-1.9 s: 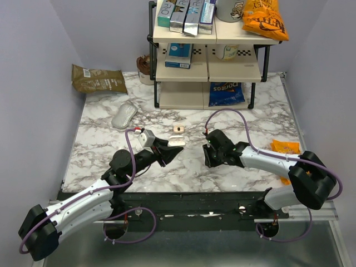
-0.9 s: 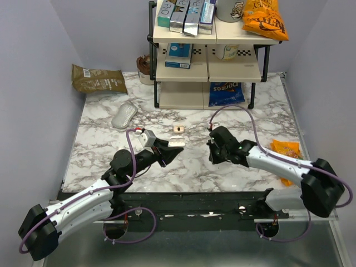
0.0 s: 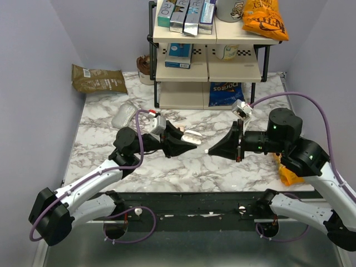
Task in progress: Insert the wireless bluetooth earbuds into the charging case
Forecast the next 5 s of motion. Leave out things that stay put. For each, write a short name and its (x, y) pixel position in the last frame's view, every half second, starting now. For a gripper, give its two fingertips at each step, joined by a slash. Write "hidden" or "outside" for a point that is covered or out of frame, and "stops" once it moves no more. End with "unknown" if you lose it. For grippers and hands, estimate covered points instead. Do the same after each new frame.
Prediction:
white charging case: (192, 137) (192, 142) (192, 147) (192, 147) (193, 147) (194, 146) (195, 144) (197, 143) (198, 140) stops
white earbud: (207, 151) (203, 151) (199, 151) (198, 150) (198, 150) (199, 149) (200, 149) (201, 147) (202, 145) stops
robot's left gripper: (196, 140)/(197, 145) (198, 147)/(197, 152) (198, 150)/(197, 155) (198, 151)/(197, 157) (199, 151)/(198, 156) (200, 150)/(200, 156) (201, 147)/(200, 153) (201, 146)/(200, 152) (204, 143)/(204, 148) stops
robot's right gripper: (209, 151)/(209, 151) (203, 152)/(203, 152) (201, 150)/(201, 150) (200, 150)/(200, 150) (200, 149)/(200, 149) (201, 148)/(201, 147) (202, 149)/(205, 144) (213, 146)/(215, 140) (205, 144)/(208, 138) (206, 141)/(208, 138) (207, 139)/(207, 139)

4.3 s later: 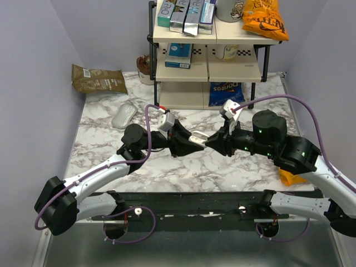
white charging case: (199, 139) (199, 138) (199, 138) (198, 137) (197, 137) (196, 138) (196, 138) (197, 136) (197, 134) (189, 138) (172, 140)
white earbud: (203, 143) (203, 143) (203, 142) (202, 142) (201, 142) (201, 142) (200, 142) (201, 140) (201, 138) (194, 142) hidden
robot's left gripper: (204, 142)/(204, 147) (204, 142)/(204, 147) (204, 141)/(204, 146) (204, 140)/(204, 145) (203, 140)/(203, 146) (202, 140)/(203, 146) (202, 140)/(202, 146) (202, 139)/(203, 144) (202, 137)/(203, 142) (195, 139)/(197, 144) (176, 142)/(179, 146)
robot's right gripper: (206, 141)/(208, 138) (206, 139)/(206, 139) (206, 139)/(206, 139) (206, 139)/(208, 136) (203, 140)/(205, 136) (203, 138)/(203, 138) (203, 139)/(203, 139) (204, 139)/(204, 139) (204, 140)/(206, 137) (211, 138)/(213, 135) (197, 171)/(201, 168)

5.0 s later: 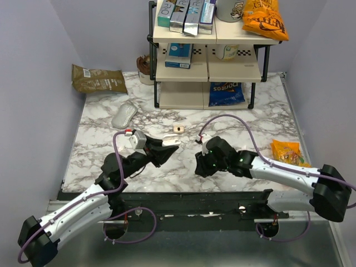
white charging case: (171, 140) (169, 139) (167, 138) (163, 137) (160, 137) (160, 138) (159, 137) (153, 136) (149, 136) stops
robot's left gripper: (176, 141)/(178, 145) (173, 140)/(176, 144) (172, 139)/(175, 143) (167, 138)/(170, 140) (165, 138)/(168, 141) (165, 139)/(168, 142) (164, 139)/(167, 141) (158, 138)/(161, 140) (154, 137)/(158, 139) stops
robot's right gripper: (195, 172)/(200, 169) (191, 173)/(195, 170) (189, 171)/(200, 170) (190, 170)/(201, 174) (188, 170)/(196, 173) (191, 173)/(195, 173) (193, 163)/(195, 162) (190, 164)/(195, 160) (180, 182)/(184, 177) stops

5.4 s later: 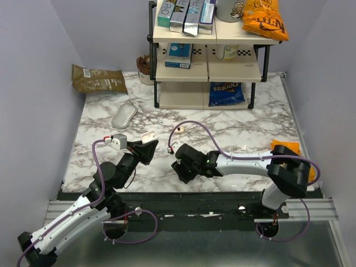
robot's right gripper: (180, 179)/(185, 173) (183, 176)/(186, 172) (181, 175)/(187, 169) (179, 182)/(184, 175) (178, 183)/(184, 176) (180, 183)/(186, 177) (179, 178)/(186, 171) (178, 187)/(184, 178) (179, 187)/(185, 179) (178, 186)/(184, 178) (178, 184)/(185, 176)

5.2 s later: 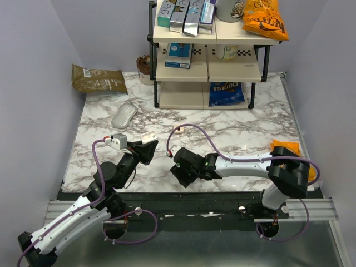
robot's right gripper: (180, 182)/(187, 175) (182, 180)/(187, 175) (180, 179)/(187, 171) (175, 182)/(182, 174) (175, 184)/(182, 177) (176, 183)/(182, 175) (178, 181)/(185, 174) (183, 178)/(184, 176) (181, 179)/(188, 173) (173, 179)/(180, 173) (171, 181)/(178, 176)

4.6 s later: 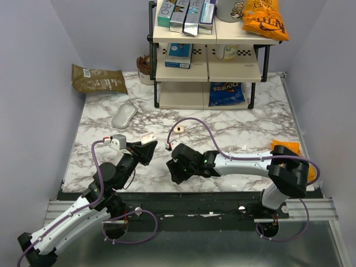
robot's right gripper: (172, 179)/(180, 174) (171, 181)/(179, 176) (173, 181)/(181, 176) (174, 181)/(181, 175) (172, 178)/(180, 172) (174, 180)/(182, 174) (178, 178)/(183, 175) (183, 175)/(183, 174) (190, 169)/(191, 169) (179, 157)/(179, 157) (178, 161)/(181, 153)

